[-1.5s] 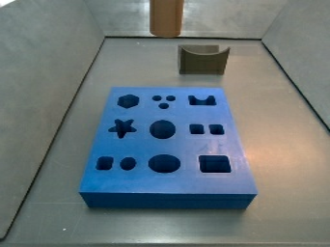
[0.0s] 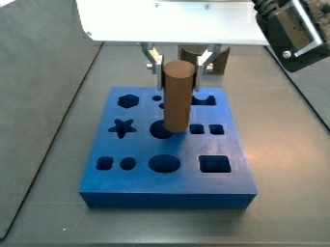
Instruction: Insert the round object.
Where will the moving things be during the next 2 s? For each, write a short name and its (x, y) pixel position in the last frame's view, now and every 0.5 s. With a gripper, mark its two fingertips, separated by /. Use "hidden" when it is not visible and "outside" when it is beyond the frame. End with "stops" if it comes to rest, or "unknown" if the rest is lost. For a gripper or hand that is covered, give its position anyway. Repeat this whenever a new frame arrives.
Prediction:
brown cylinder: (178, 96) (167, 103) (164, 104) (161, 117) (159, 127)
robot gripper: (160, 89)/(196, 90) (150, 95)/(185, 97) (146, 96)/(182, 98) (145, 108)/(178, 111) (143, 118)/(175, 121)

